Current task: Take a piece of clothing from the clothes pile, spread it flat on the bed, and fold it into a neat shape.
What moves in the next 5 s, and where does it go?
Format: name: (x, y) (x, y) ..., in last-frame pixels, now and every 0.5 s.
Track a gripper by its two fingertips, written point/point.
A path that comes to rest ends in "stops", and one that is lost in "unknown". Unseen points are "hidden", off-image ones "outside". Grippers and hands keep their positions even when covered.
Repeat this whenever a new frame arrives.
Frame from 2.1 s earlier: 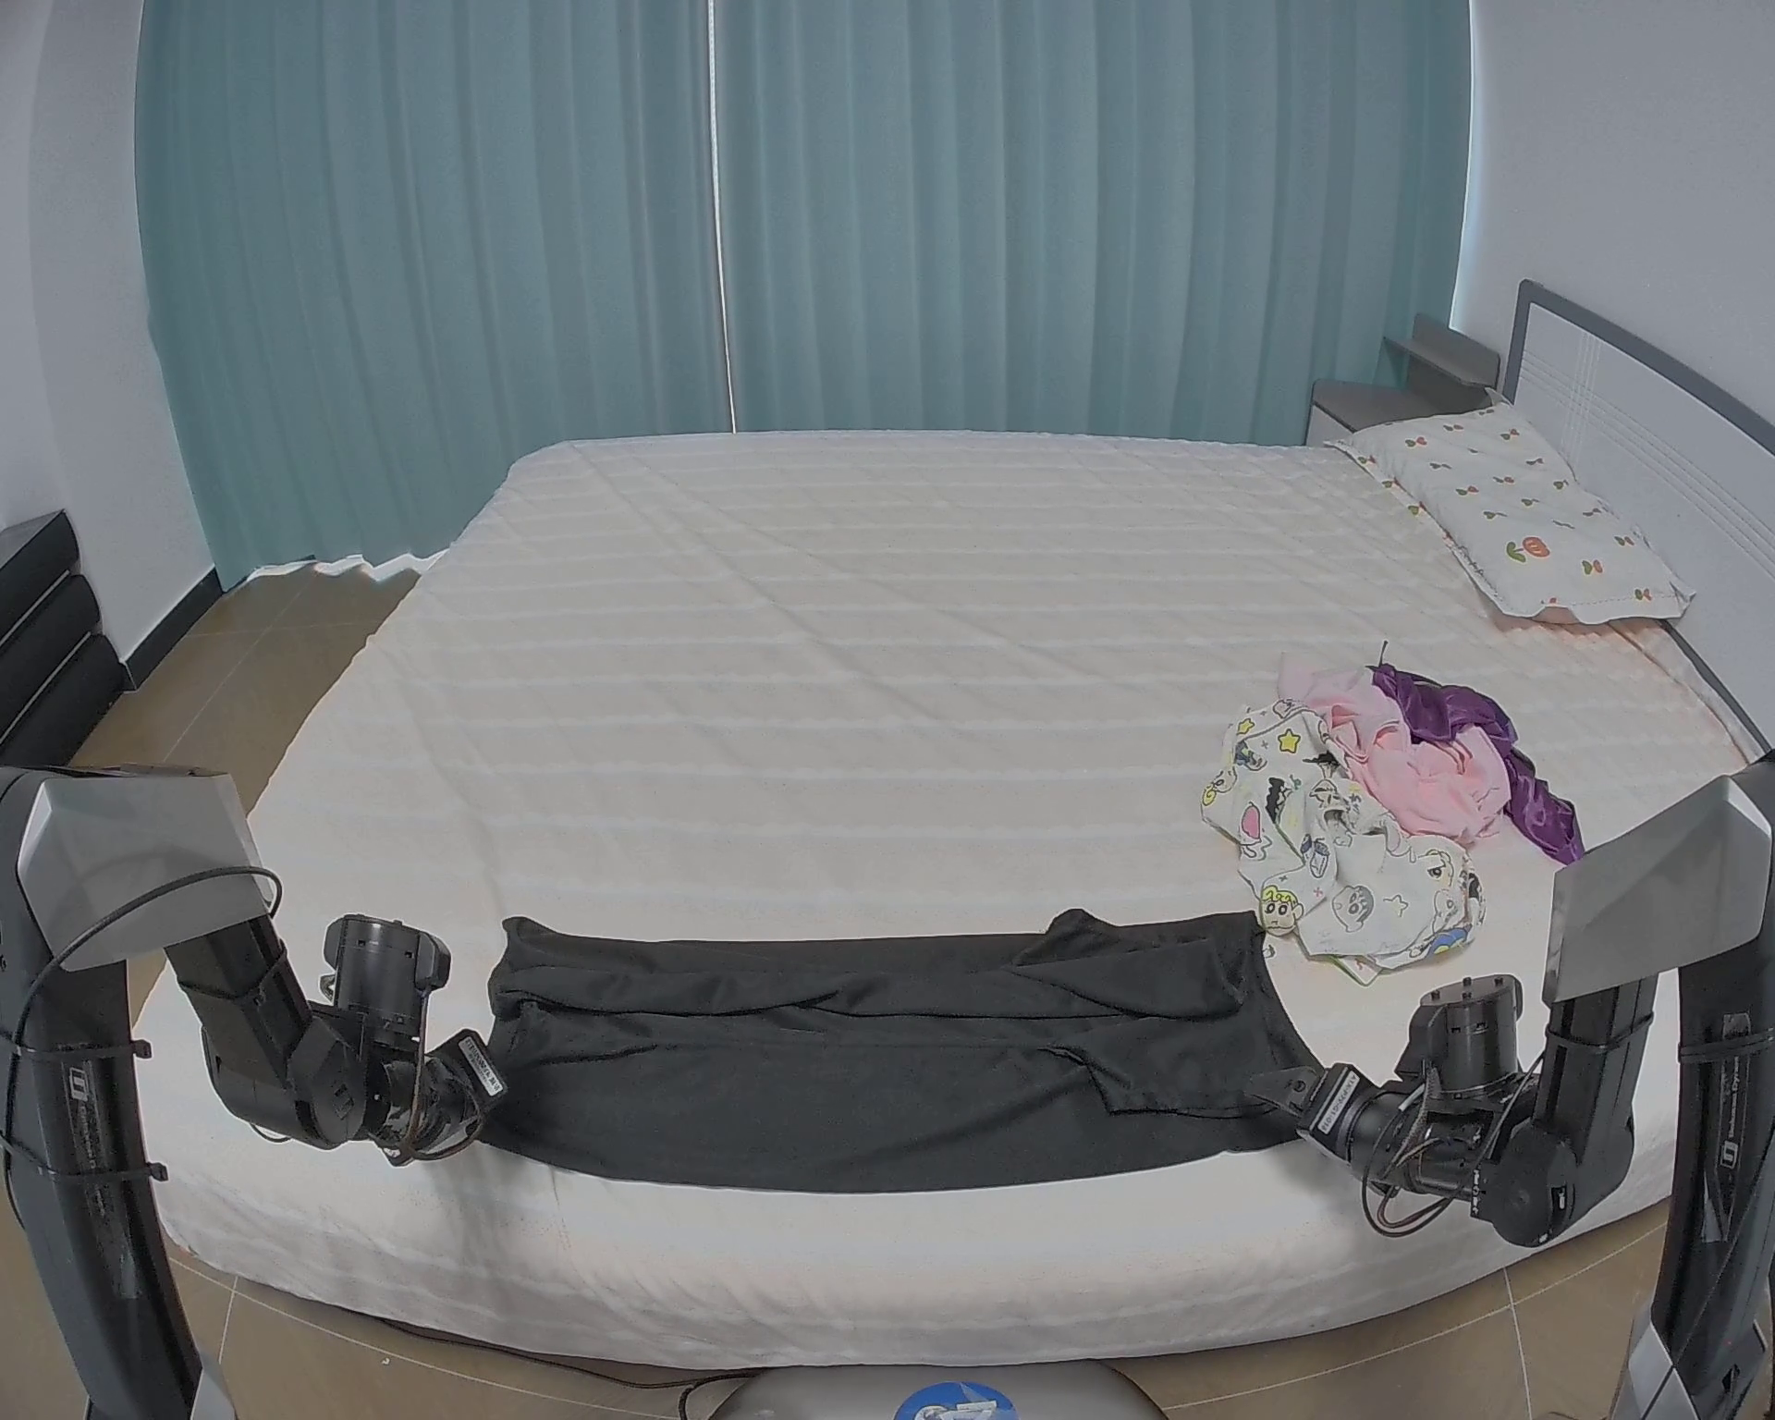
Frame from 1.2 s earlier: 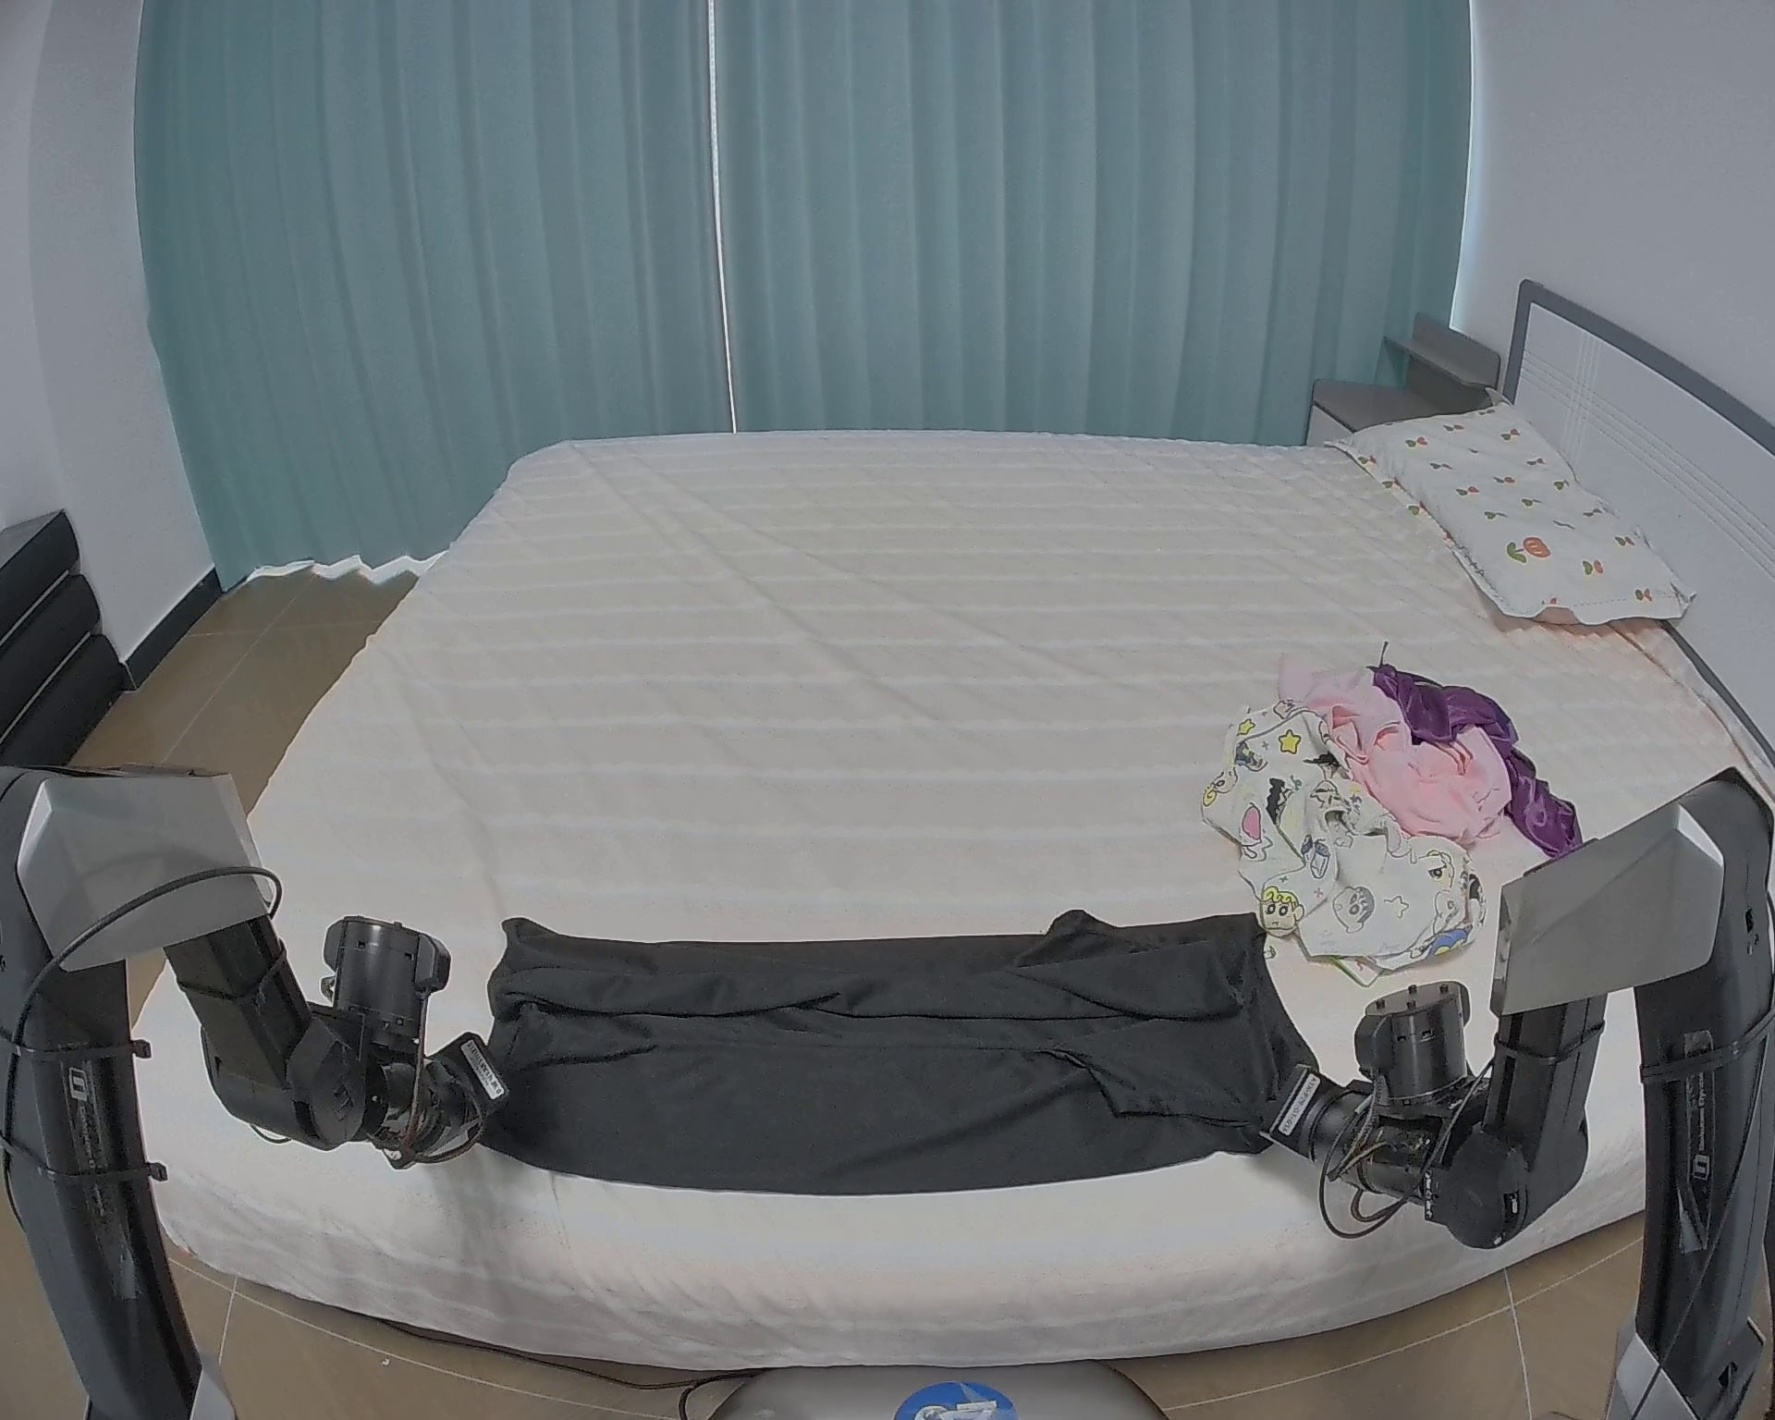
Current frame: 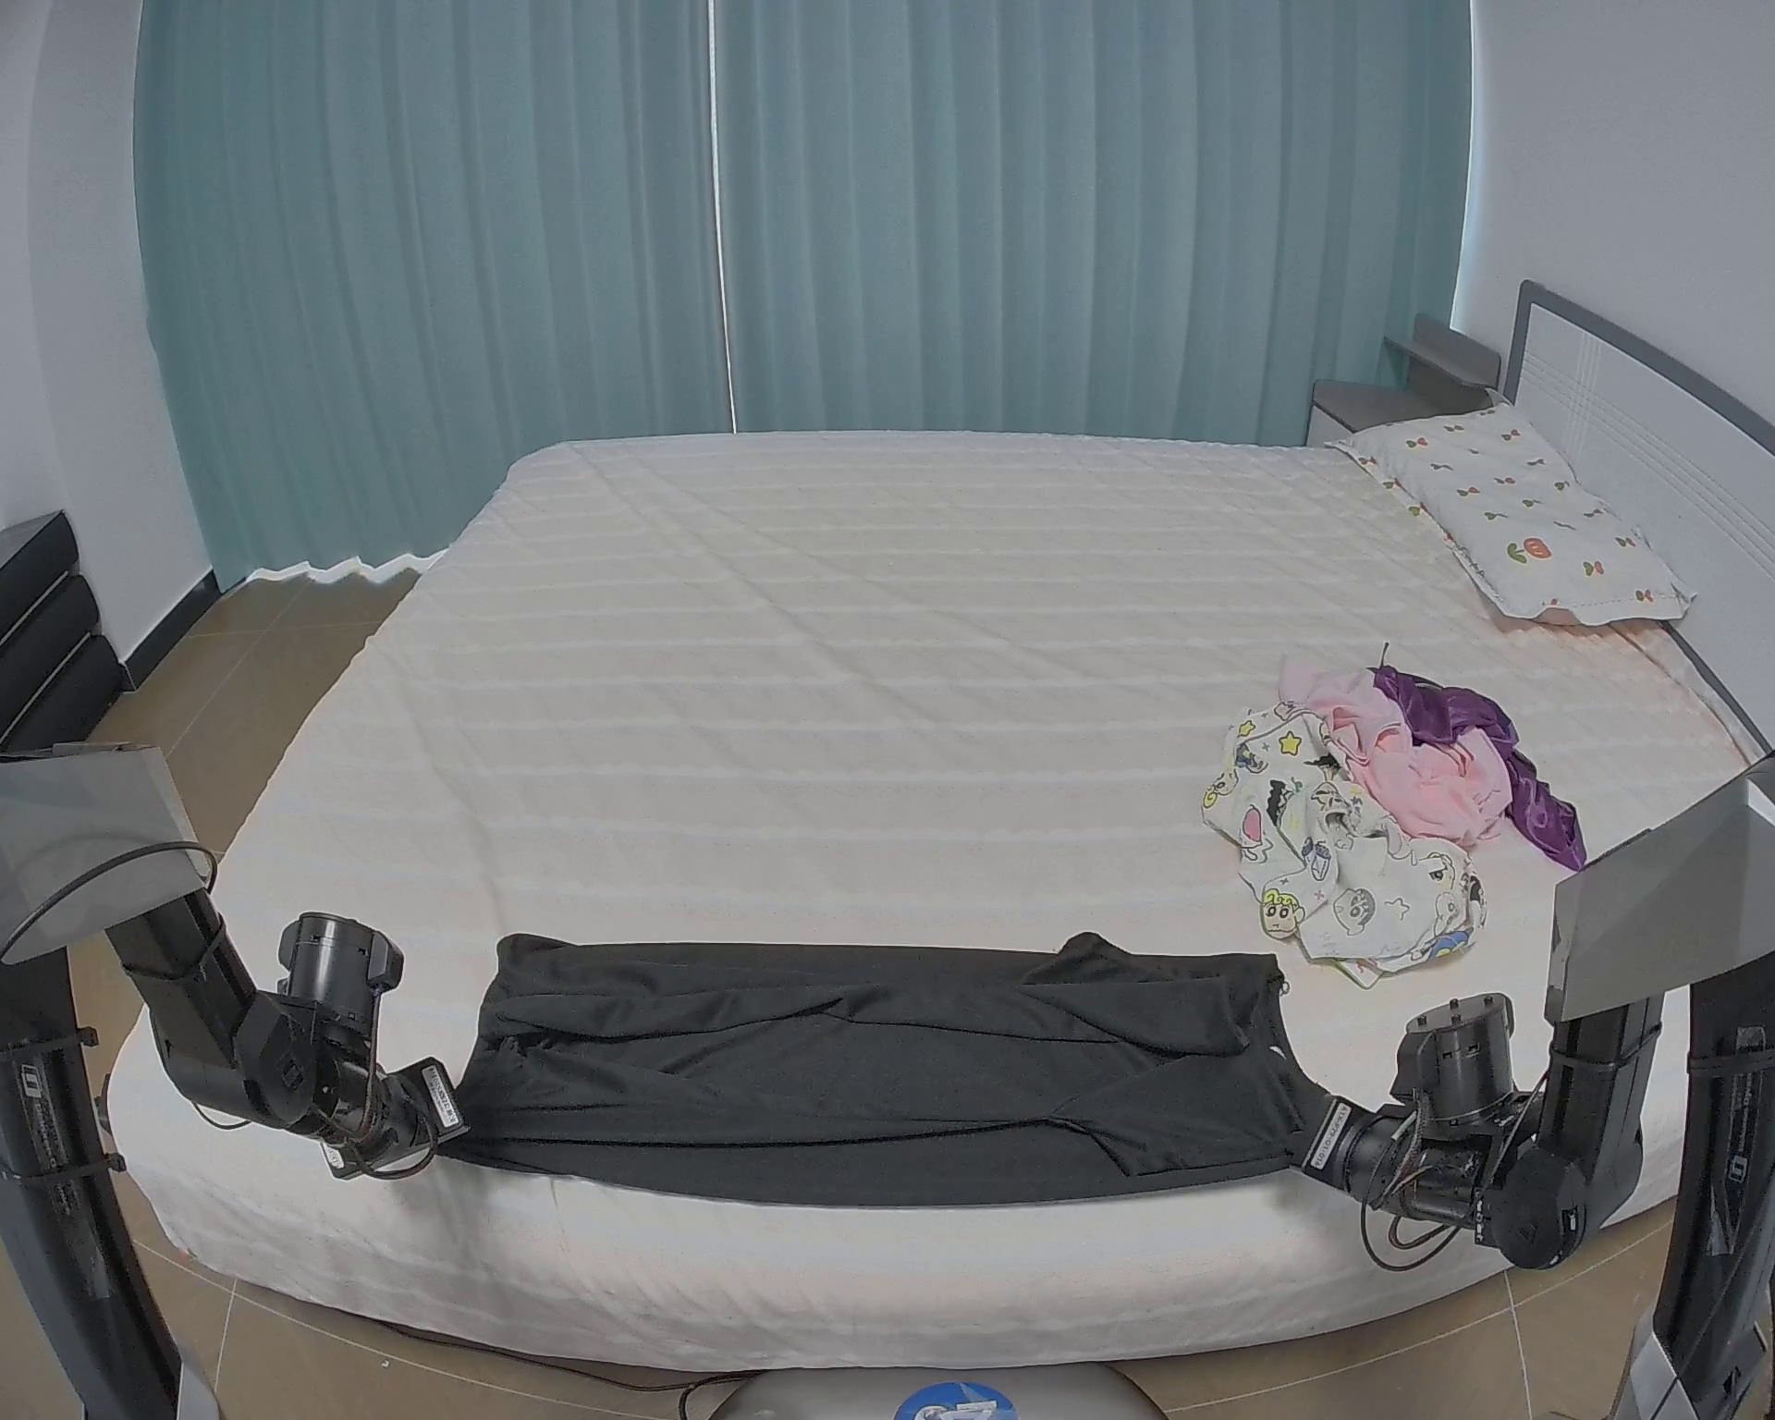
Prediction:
robot's left gripper: (425, 1137)/(440, 1131) (377, 1067)/(470, 1005) (461, 1009)/(551, 940) (517, 995)/(523, 991) (514, 970)/(519, 966) (511, 957)/(516, 952) (511, 958)/(516, 953) (508, 942)/(513, 937) stops
robot's right gripper: (1296, 1135)/(1304, 1139) (1269, 1050)/(1349, 1102) (1301, 1042)/(1378, 1096) (1316, 979)/(1389, 1038) (1173, 959)/(1247, 1031) (1132, 972)/(1212, 1046) (1162, 994)/(1195, 1021) (1213, 926)/(1217, 930) (1169, 960)/(1220, 1007) (1135, 966)/(1220, 1037) (1126, 989)/(1216, 1058)

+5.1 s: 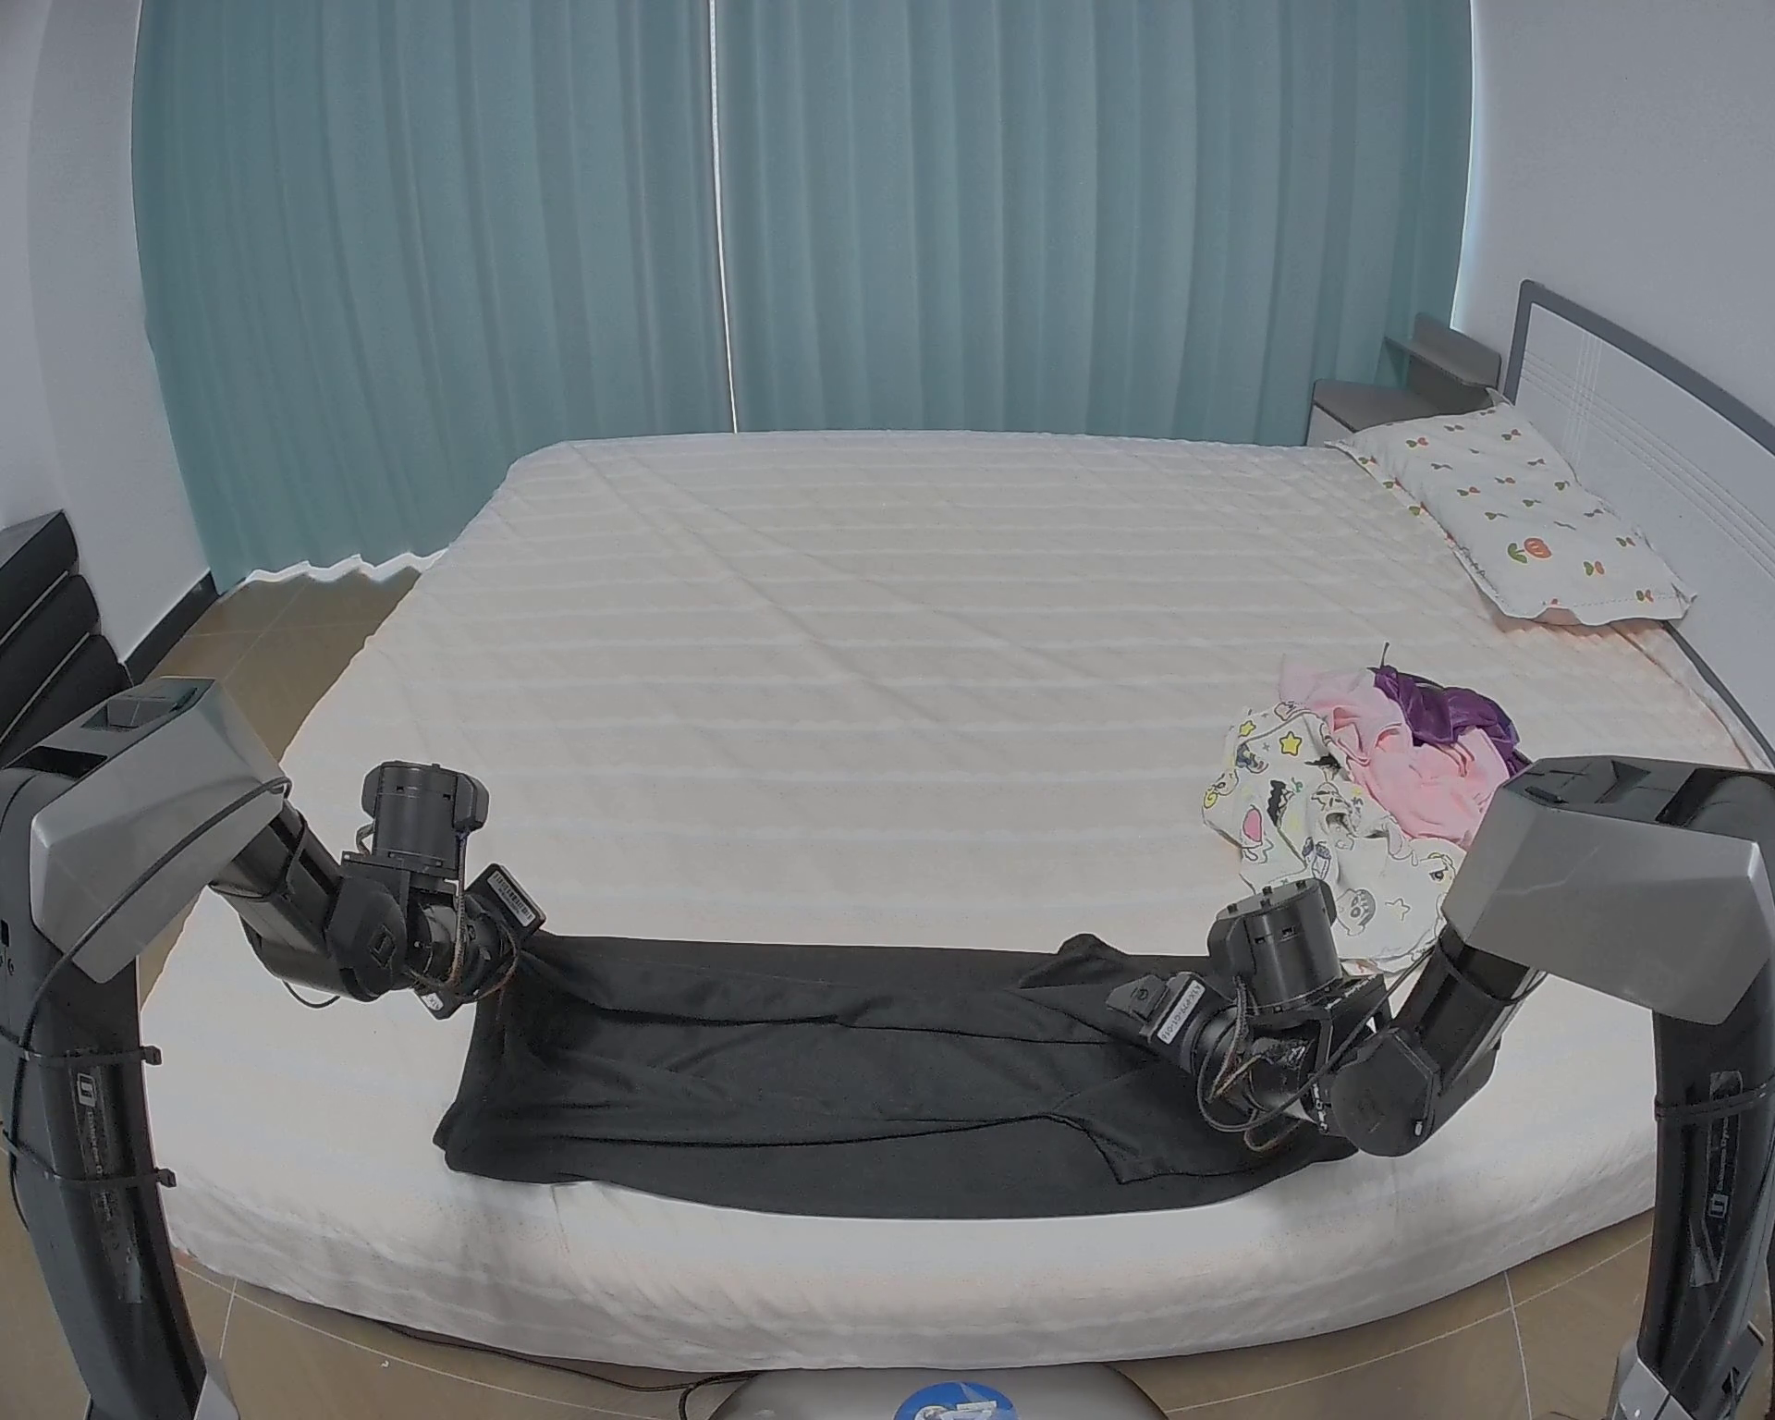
robot's left gripper: (507, 944)/(512, 939) (505, 945)/(510, 940) (505, 946)/(510, 941) (498, 940)/(502, 935) (495, 888)/(499, 883) (484, 970)/(490, 966) (486, 1041)/(491, 1039) (415, 1051)/(518, 1010) (423, 1015)/(528, 1002) (461, 1036)/(562, 1038) (519, 1055)/(528, 1055)
robot's right gripper: (1124, 992)/(1215, 1062) (1123, 994)/(1212, 1065) (1178, 1012)/(1182, 1016) (1214, 937)/(1218, 942) (1250, 861)/(1253, 866) (1251, 944)/(1255, 948) (1238, 1025)/(1242, 1028) (1210, 994)/(1295, 1057) (1253, 1000)/(1324, 1067) (1243, 1058)/(1316, 1120) (1243, 1065)/(1316, 1127)

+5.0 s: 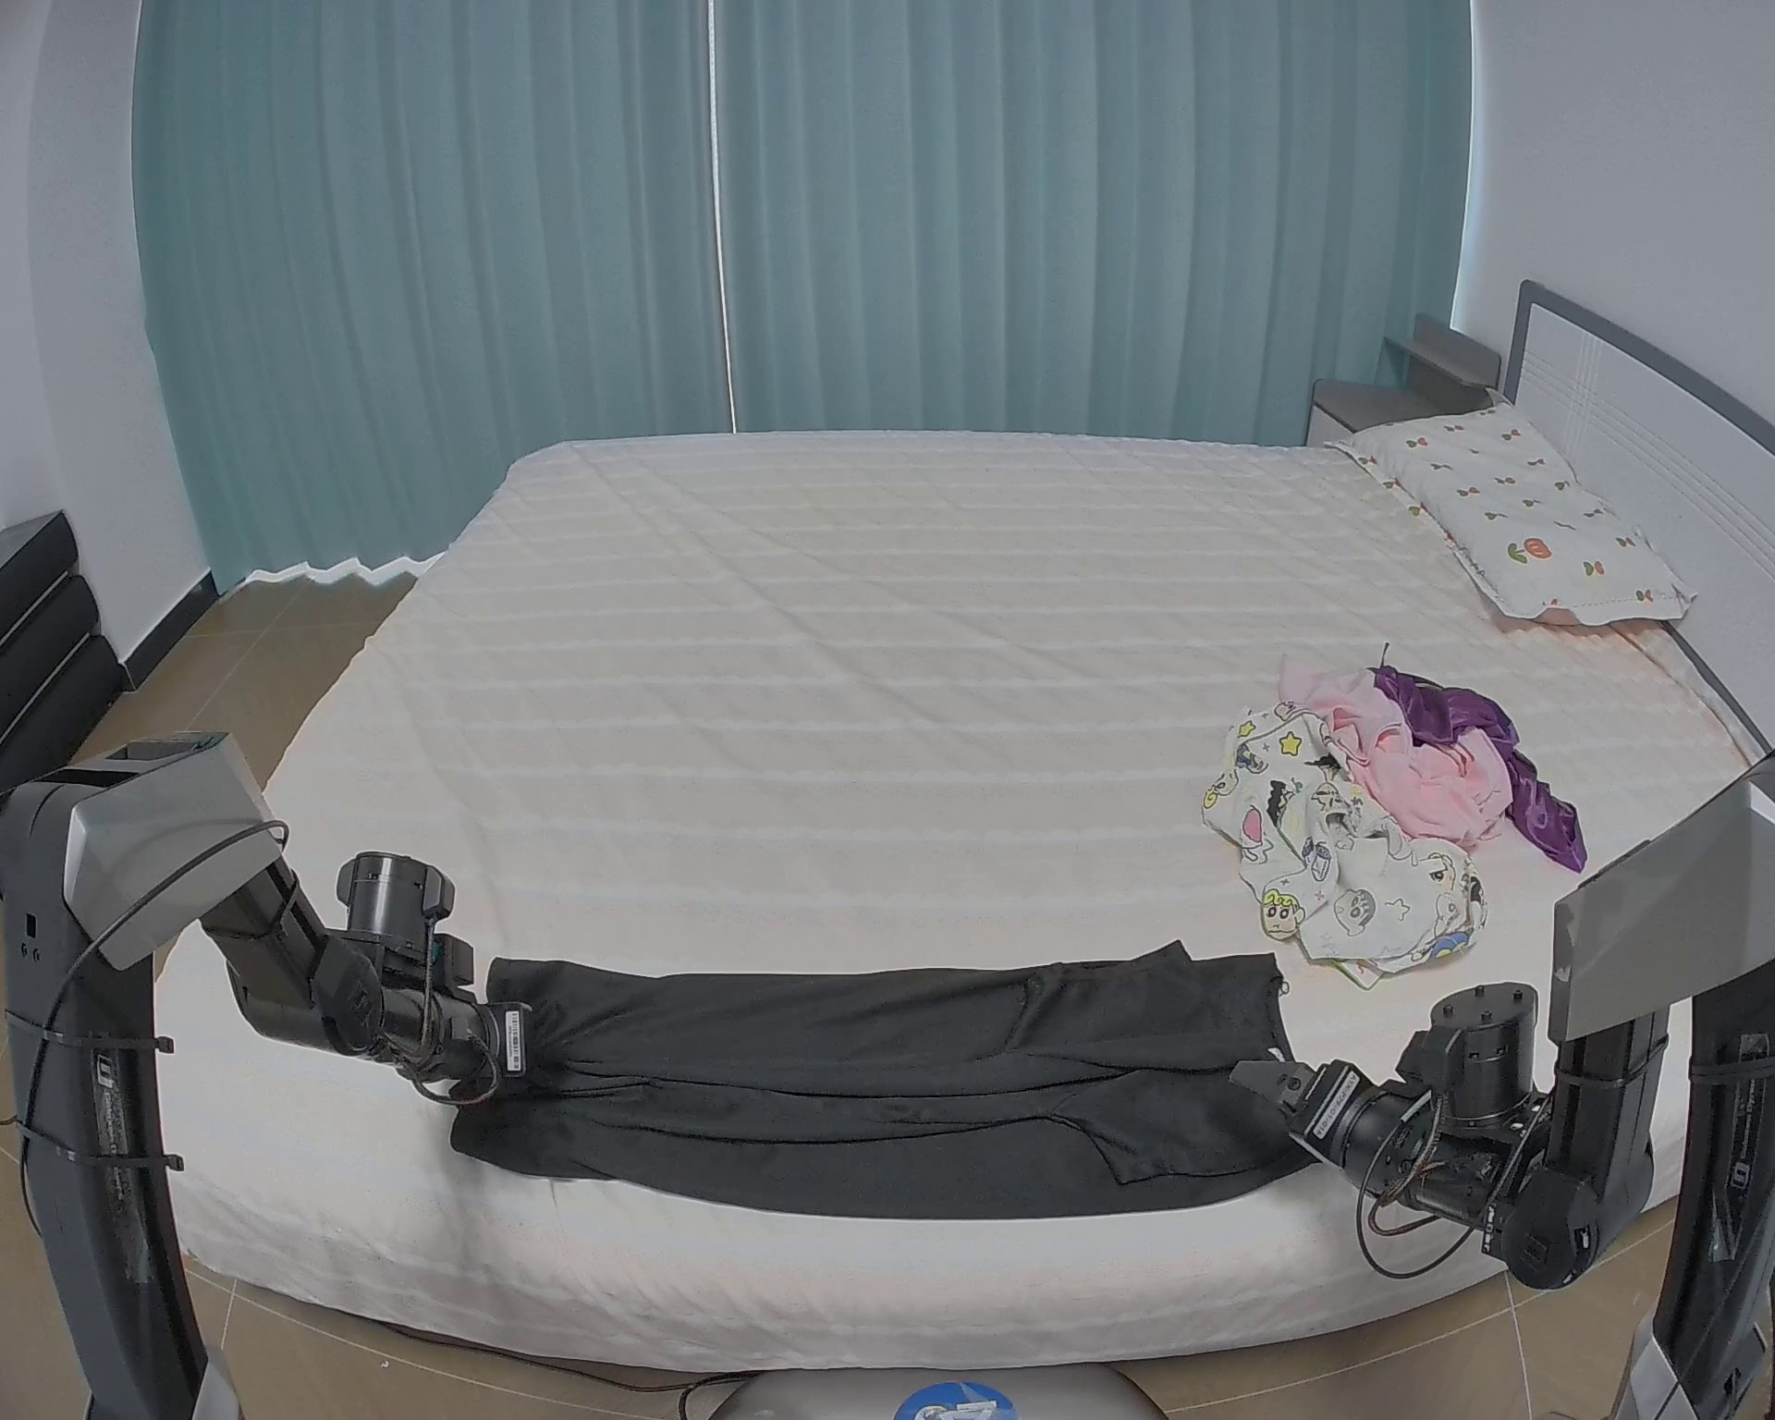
black shirt: (890, 1084) (881, 1087) (868, 1083) (864, 1067) (844, 1064) (824, 1061) (786, 1063) (729, 1067) (707, 1071) (721, 1074) (765, 1077)
robot's left gripper: (519, 1055)/(528, 1055) (473, 1033)/(481, 1033) (454, 1019)/(462, 1018) (452, 1014)/(461, 1013) (490, 1006)/(499, 1004) (580, 987)/(591, 984) (710, 958)/(721, 955) (813, 977)/(825, 974) (781, 989)/(908, 930) (662, 997)/(776, 911) (521, 1022)/(603, 919)
robot's right gripper: (1243, 1065)/(1316, 1127) (1245, 1072)/(1319, 1134) (1245, 1073)/(1317, 1135) (1245, 1069)/(1318, 1132) (1245, 1065)/(1317, 1127) (1246, 1063)/(1317, 1125) (1245, 1063)/(1317, 1126) (1241, 1070)/(1314, 1132) (1239, 1080)/(1312, 1141) (1238, 1078)/(1311, 1138) (1181, 1046)/(1263, 1094)

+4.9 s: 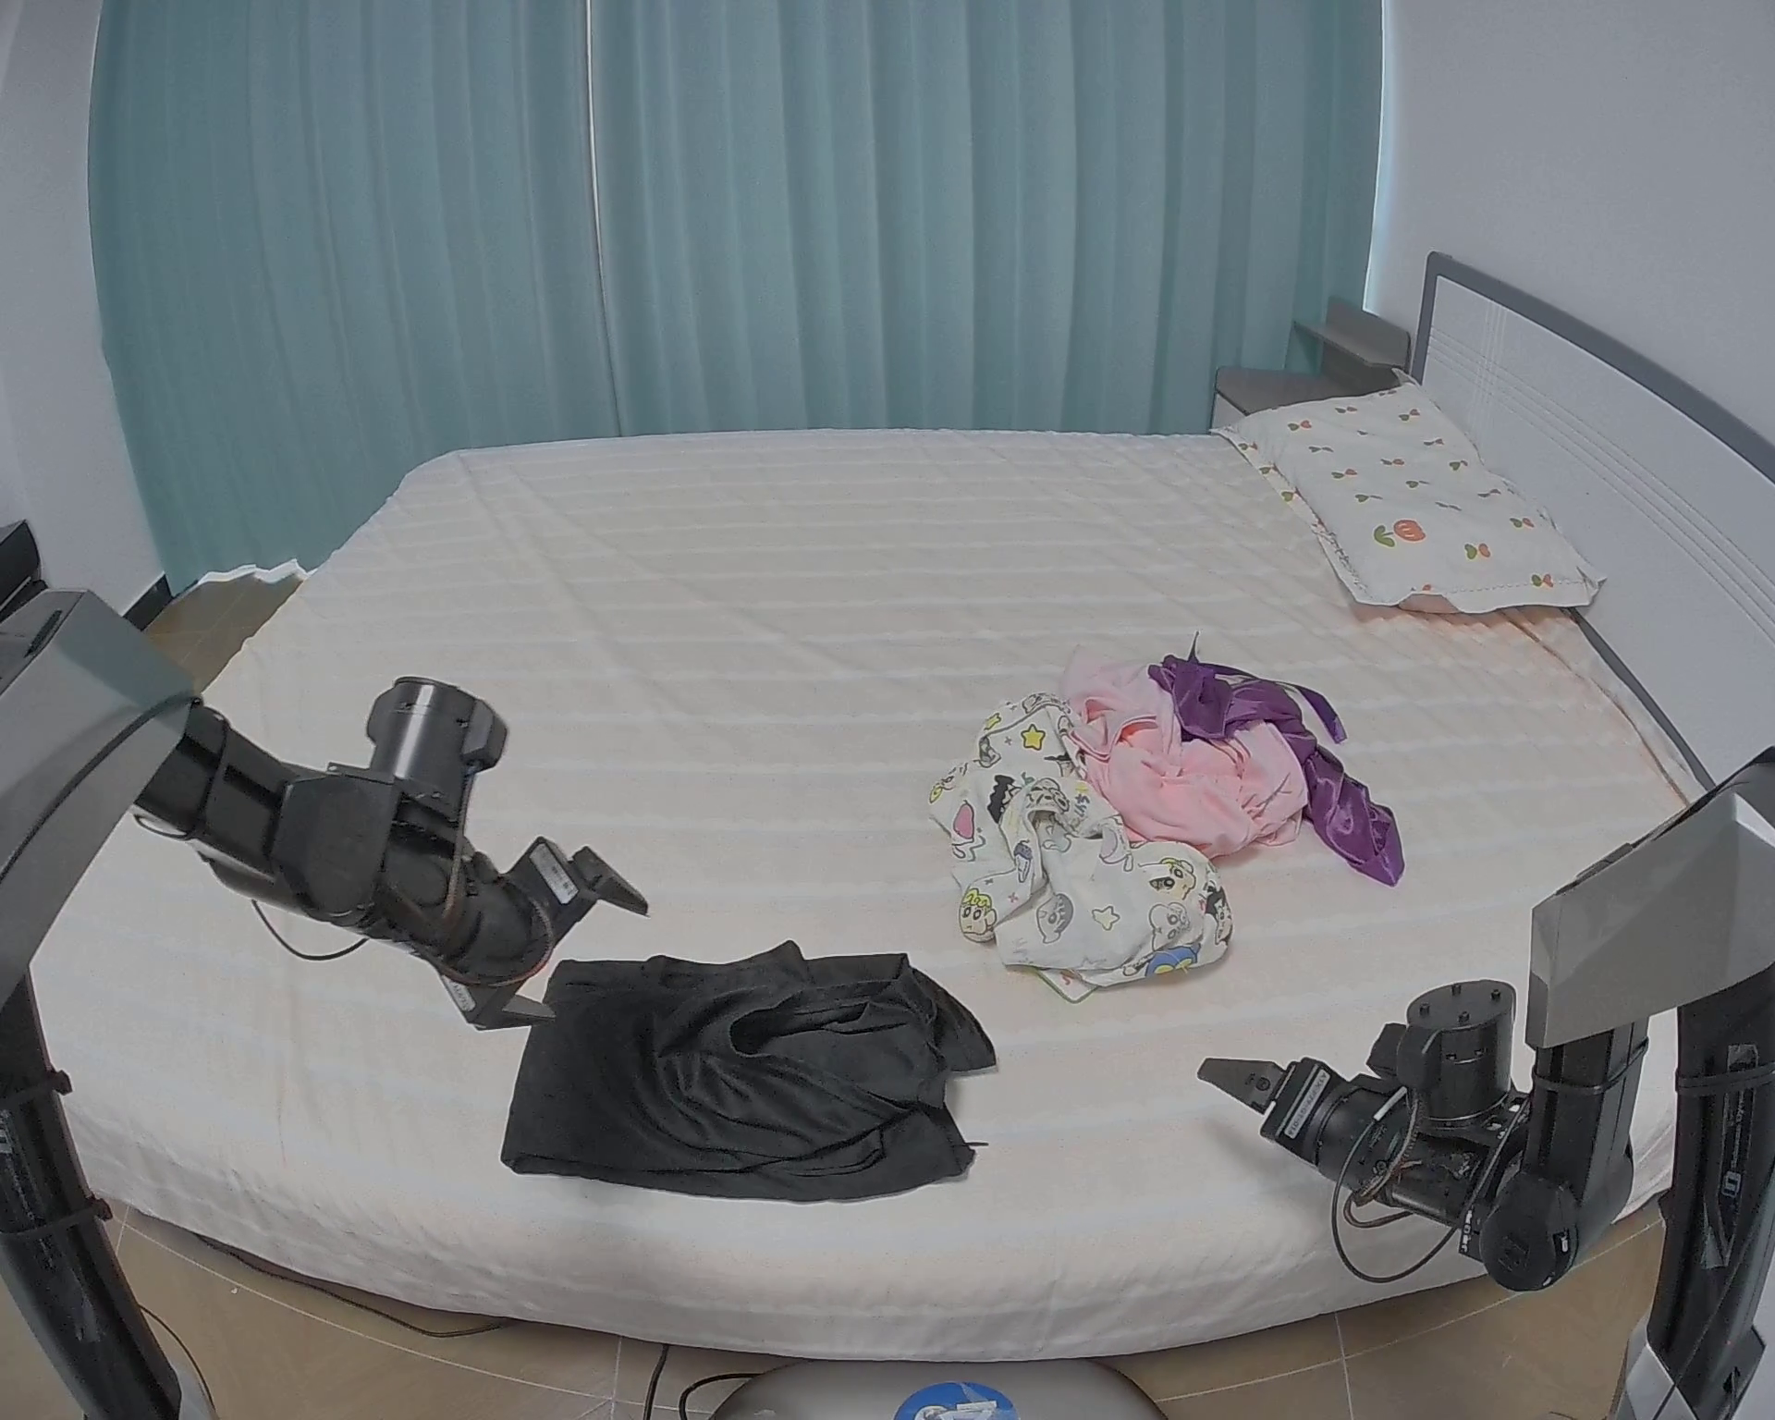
black shirt: (741, 1076) (864, 1080) (948, 1087) (965, 1097) stops
robot's left gripper: (541, 1013)/(628, 911) (490, 1051)/(559, 942) (483, 1065)/(547, 958) (487, 1074)/(550, 967) stops
robot's right gripper: (1201, 1056)/(1280, 1109) (1074, 1026)/(1171, 1053) (975, 964)/(1077, 991) (956, 1004)/(1064, 1023) (948, 1030)/(1059, 1044) (1001, 1049)/(1007, 1049) (1129, 1013)/(1134, 1014) (1172, 1008)/(1177, 1010) (1134, 979)/(1198, 1002) (1121, 1035)/(1208, 1056) (1090, 1099)/(1182, 1109)

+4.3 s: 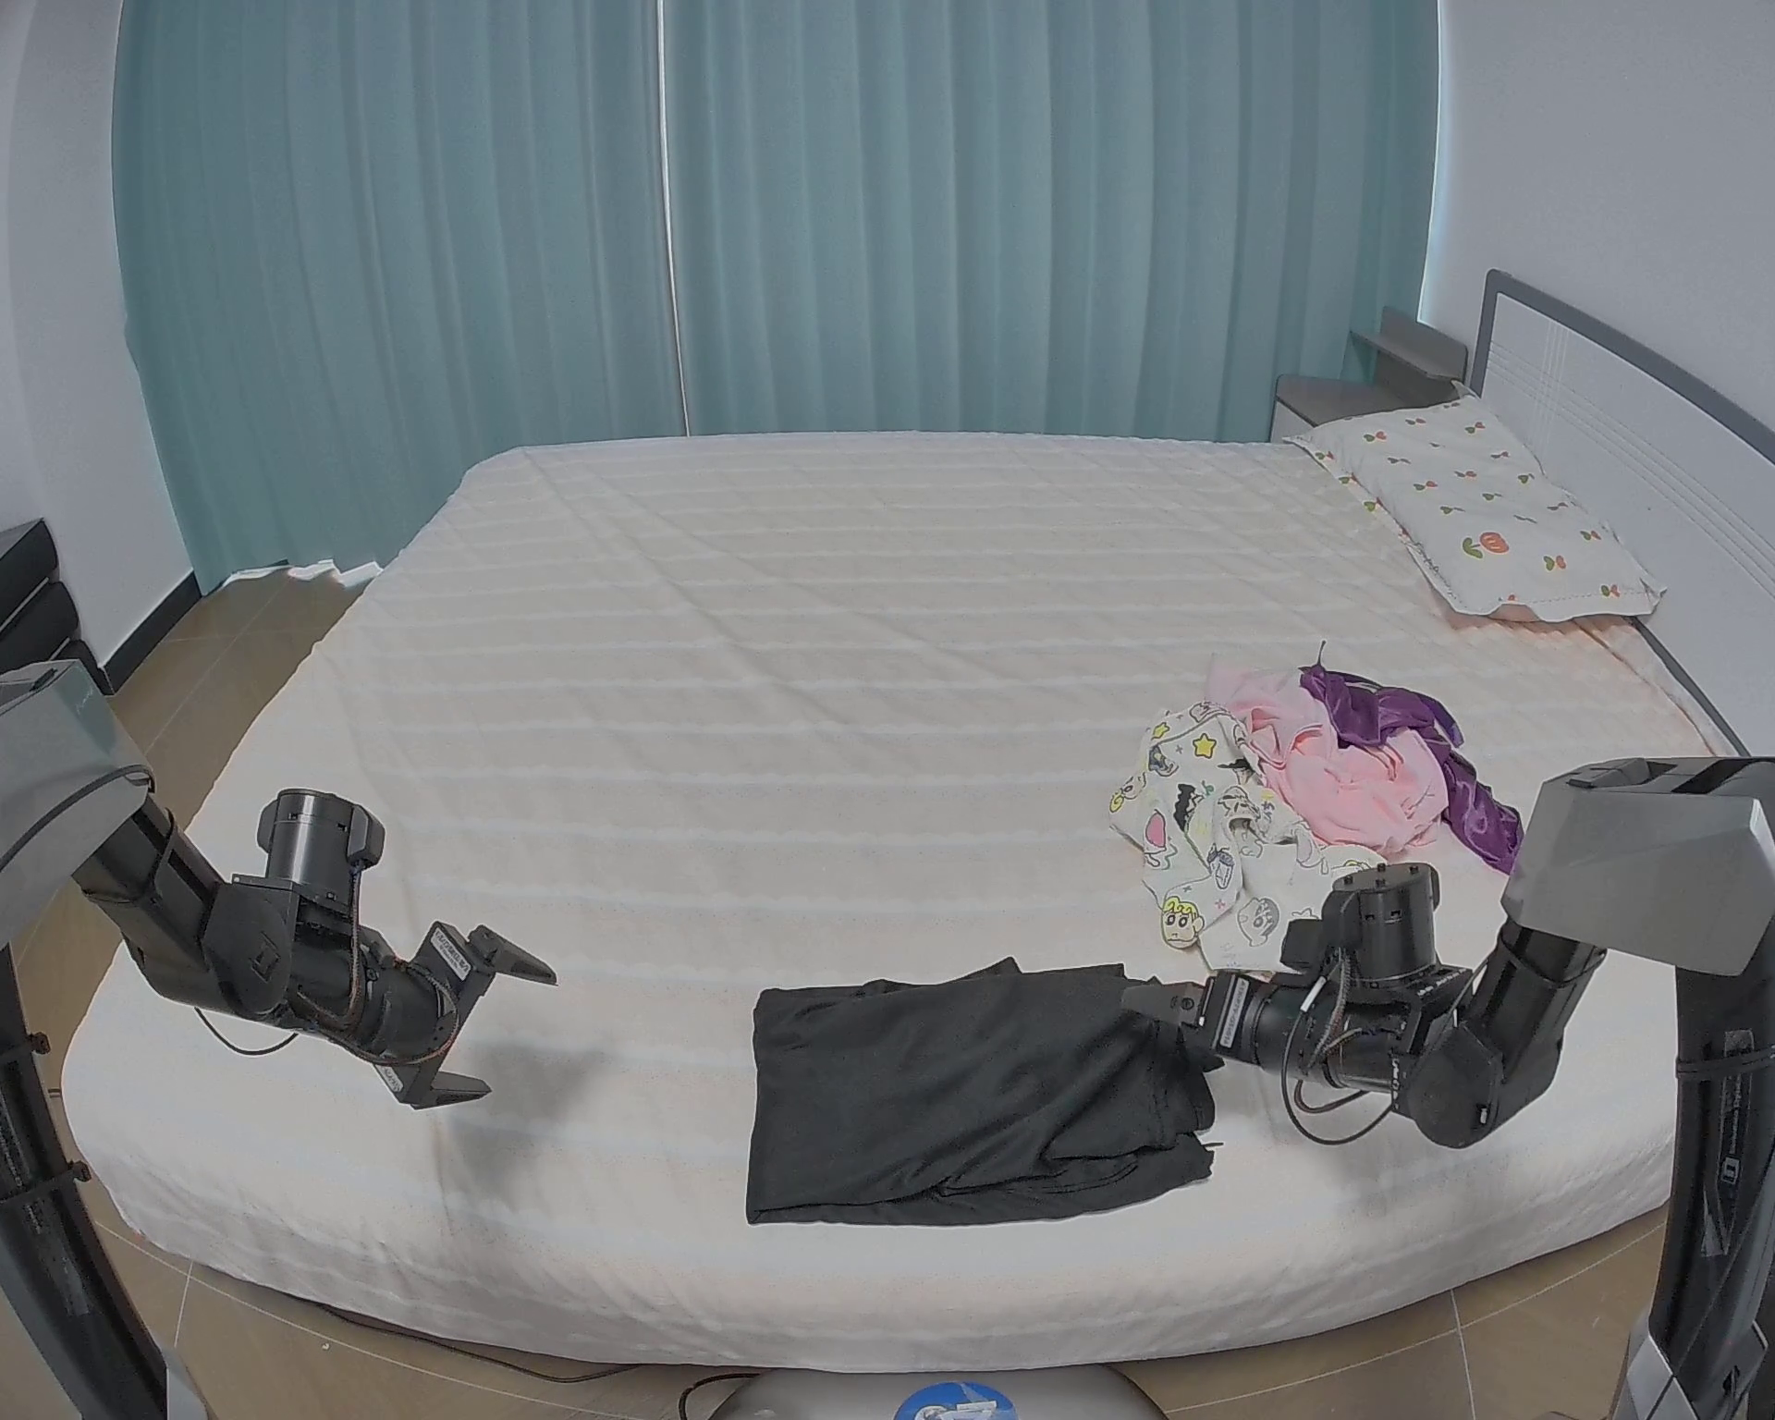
robot's right gripper: (1132, 1001)/(1220, 1030) (1094, 1085)/(1185, 1097) (1089, 1110)/(1177, 1116) (1174, 1143)/(1179, 1143) (1224, 1146)/(1228, 1146) (1169, 1070)/(1255, 1085) (1101, 965)/(1181, 1008) (1114, 982)/(1137, 999) (1148, 964)/(1151, 968) (1108, 951)/(1179, 1011) (1110, 914)/(1185, 970)

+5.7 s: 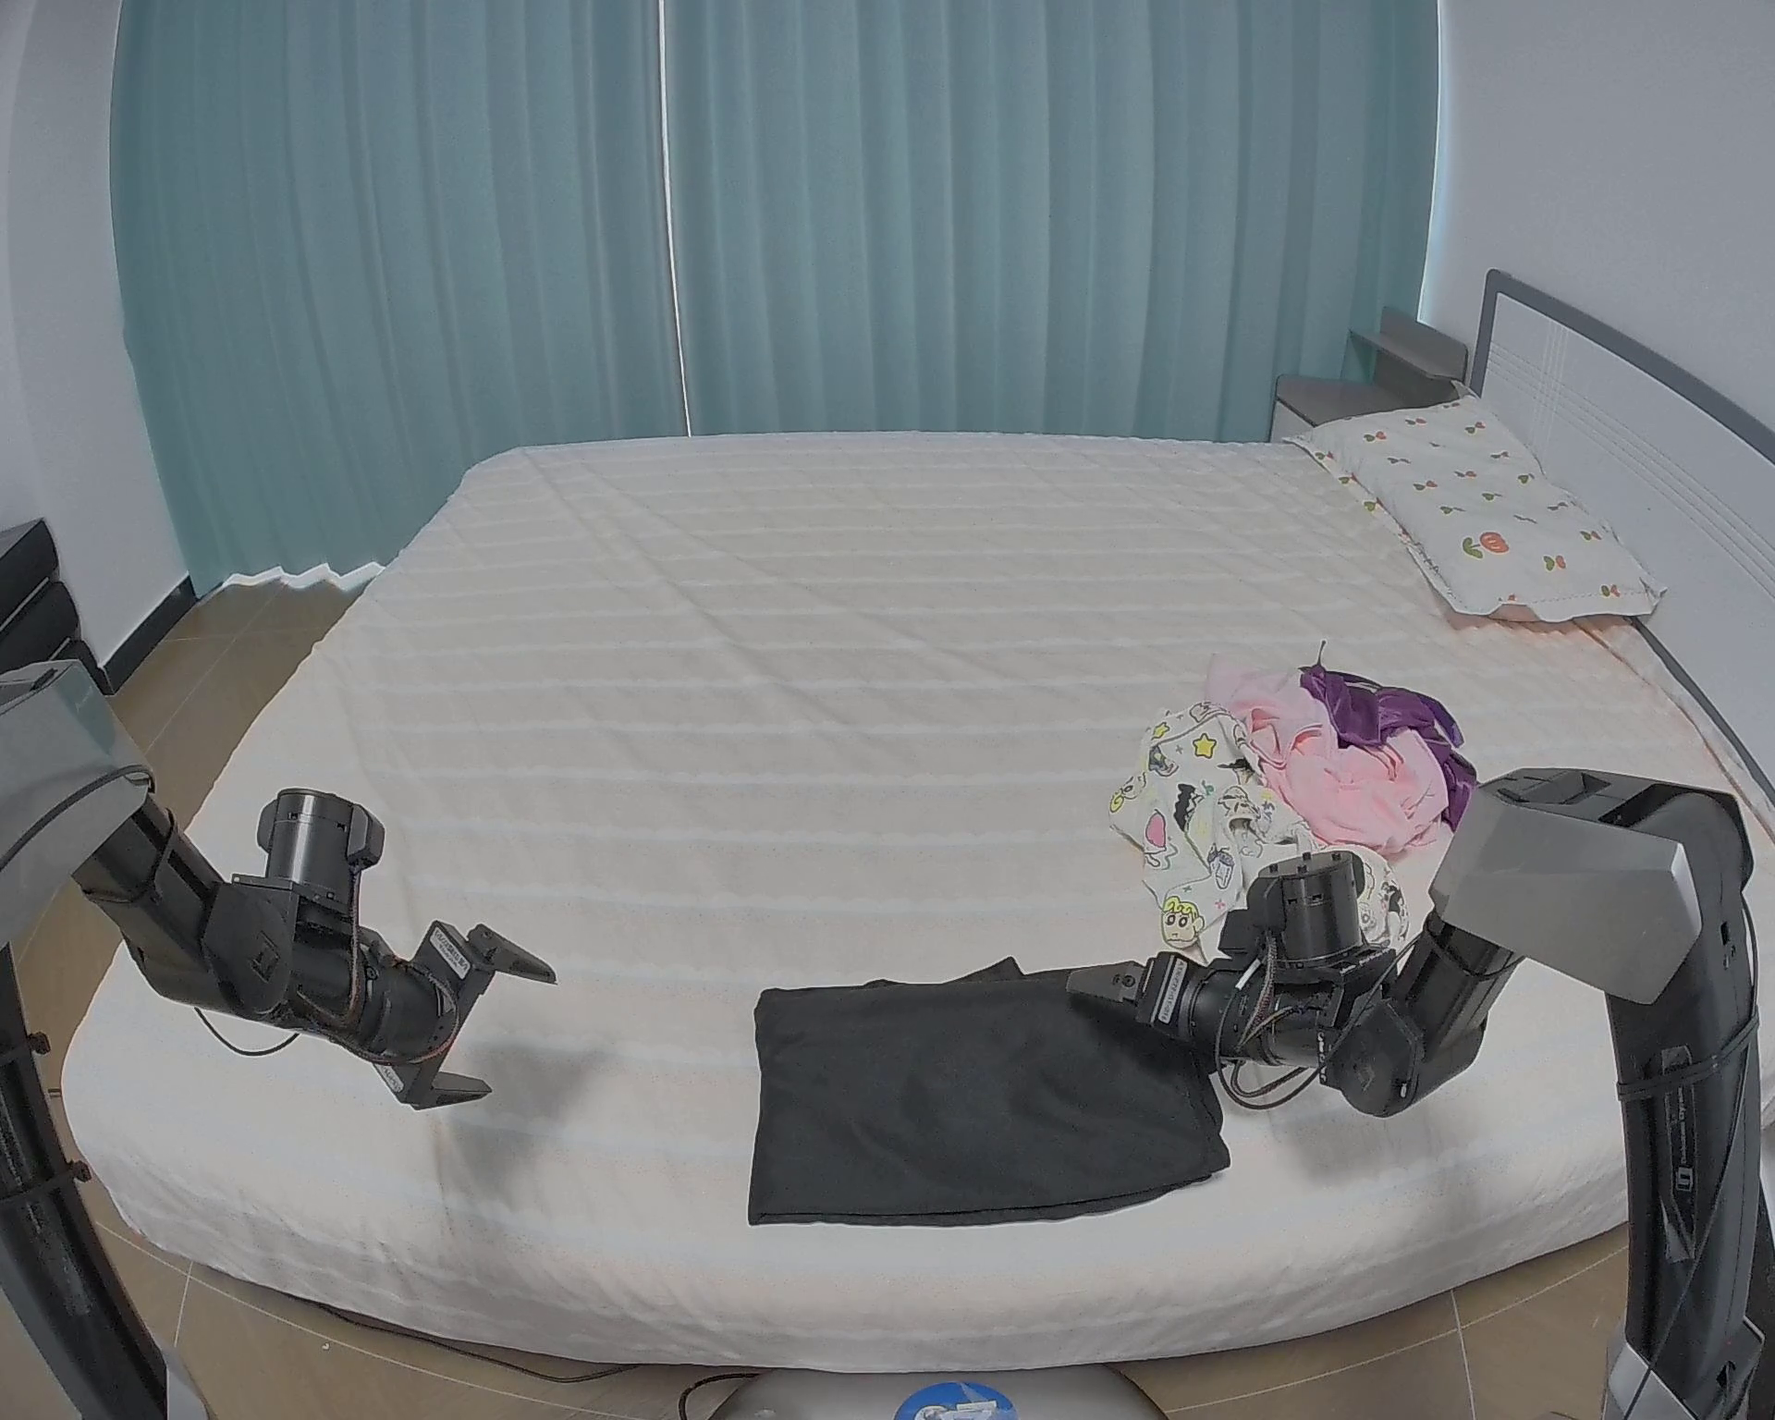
black shirt: (982, 1096) (982, 1096) (990, 1096) (985, 1096) (968, 1097) (931, 1101) (874, 1113) stops
robot's left gripper: (489, 1083)/(551, 976) (489, 1083)/(551, 976) (489, 1083)/(551, 976) (491, 1084)/(554, 978) (572, 1101)/(663, 1011) (647, 1091)/(750, 1011) (634, 1079)/(747, 1042) (669, 1089)/(781, 1064) (705, 1096)/(727, 1091) (700, 1086)/(709, 1084) (658, 1070)/(667, 1067)
robot's right gripper: (1081, 974)/(1158, 1011) (1131, 984)/(1135, 986) (1155, 967)/(1159, 970) (1136, 940)/(1210, 991) (1219, 978)/(1281, 1041) (1233, 1003)/(1290, 1073) (1229, 1020)/(1286, 1086) (1227, 1030)/(1284, 1096) stops

